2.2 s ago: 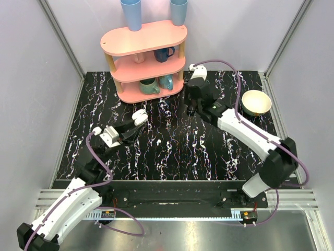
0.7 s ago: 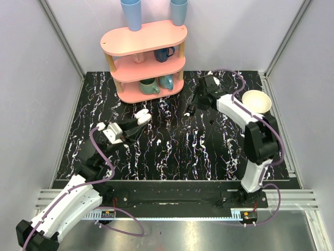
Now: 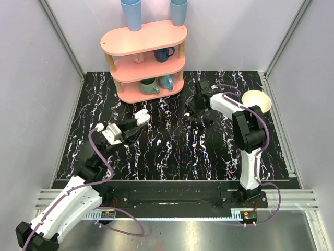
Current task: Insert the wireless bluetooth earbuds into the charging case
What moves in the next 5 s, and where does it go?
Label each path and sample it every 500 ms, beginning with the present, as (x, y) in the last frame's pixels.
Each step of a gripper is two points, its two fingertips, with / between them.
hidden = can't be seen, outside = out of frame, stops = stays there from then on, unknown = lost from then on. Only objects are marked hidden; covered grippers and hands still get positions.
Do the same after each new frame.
white earbud: (187, 115) (187, 115) (187, 115) (186, 114) (184, 114) (182, 114) (182, 114) (181, 117) (179, 127) (179, 131) (179, 131)
right gripper: (186, 111)/(190, 116) (186, 110)/(190, 115) (186, 110)/(190, 115) (186, 110)/(190, 115) (185, 110)/(189, 115) (182, 110)/(187, 115) (181, 111)/(187, 115) (181, 112)/(187, 116) (180, 117)/(187, 120) (178, 122)/(186, 126) (176, 125)/(184, 130)

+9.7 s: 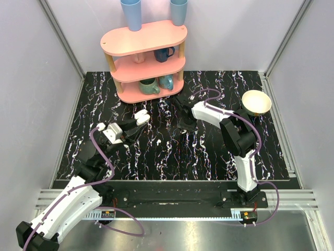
white charging case: (142, 117) (142, 117) (142, 117) (144, 118) (147, 114) (149, 112) hidden (149, 110) stops
left gripper: (139, 119)/(147, 124) (139, 119)/(147, 124) (139, 119)/(147, 124) (140, 120)/(149, 124) (143, 116)/(151, 121) (144, 114)/(153, 119) stops
right gripper: (178, 128)/(188, 130) (180, 129)/(188, 130) (182, 129)/(186, 130) (180, 117)/(183, 119) (170, 106)/(173, 108) (157, 111)/(159, 112) (149, 113)/(151, 115) stops

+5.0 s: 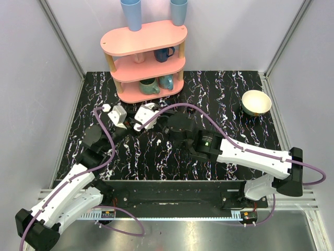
white charging case: (149, 109) (149, 109) (148, 109) (147, 108) (129, 111) (124, 112) (122, 113) (120, 114) (117, 115) stops
left gripper: (145, 111)/(153, 117) (144, 111)/(152, 116) (143, 111)/(152, 116) (142, 110)/(151, 115) (125, 114)/(134, 117) (120, 116)/(130, 119) (118, 117)/(127, 119) (116, 118)/(126, 120) (114, 119)/(123, 120) stops
right gripper: (147, 113)/(150, 115) (148, 112)/(151, 117) (149, 112)/(152, 118) (158, 99)/(162, 114) (168, 111)/(173, 116) (164, 127)/(172, 132) (155, 133)/(164, 139) (155, 136)/(163, 141) stops

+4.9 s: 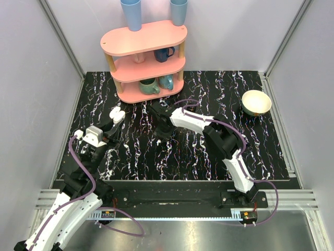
white charging case: (117, 115) (117, 115) (118, 115) (118, 115) (118, 115) (120, 114) (128, 111) (137, 108) (141, 107) stops
white earbud: (159, 142) (158, 142) (158, 142) (158, 142) (157, 141) (160, 134) hidden hidden (148, 100) hidden hidden
left gripper: (114, 119)/(123, 120) (114, 119)/(123, 120) (114, 119)/(123, 120) (114, 119)/(124, 120) (115, 119)/(124, 120) (116, 118)/(126, 119) (124, 115)/(134, 116) (132, 112)/(142, 114) (136, 110)/(146, 113) stops
right gripper: (156, 138)/(162, 141) (156, 138)/(161, 141) (156, 138)/(161, 141) (156, 139)/(160, 141) (156, 139)/(159, 140) (159, 132)/(162, 133) (170, 112)/(172, 113) (165, 89)/(166, 91) (152, 95)/(153, 98) (143, 103)/(144, 106) (139, 107)/(140, 109)

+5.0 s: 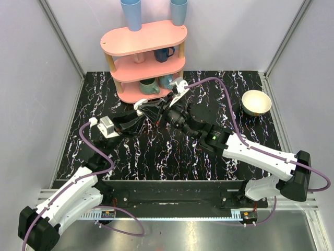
white charging case: (141, 107) (140, 107) (140, 108) (140, 107) (139, 108) (142, 113) (148, 120) (148, 122) (145, 119) (150, 119) (157, 127)
left gripper: (137, 110)/(146, 115) (136, 110)/(146, 115) (136, 111)/(145, 116) (136, 111)/(145, 116) (135, 112)/(144, 117) (138, 115)/(148, 120) (143, 121)/(152, 127) (144, 121)/(152, 127) (141, 118)/(149, 123) (146, 118)/(154, 123) (154, 124)/(159, 130)
right gripper: (138, 107)/(139, 109) (138, 108)/(139, 110) (138, 109)/(139, 111) (136, 112)/(135, 114) (137, 108)/(138, 110) (143, 91)/(151, 109) (140, 102)/(146, 114) (139, 107)/(147, 117) (141, 108)/(149, 120) (162, 99)/(165, 108) (183, 103)/(186, 111)

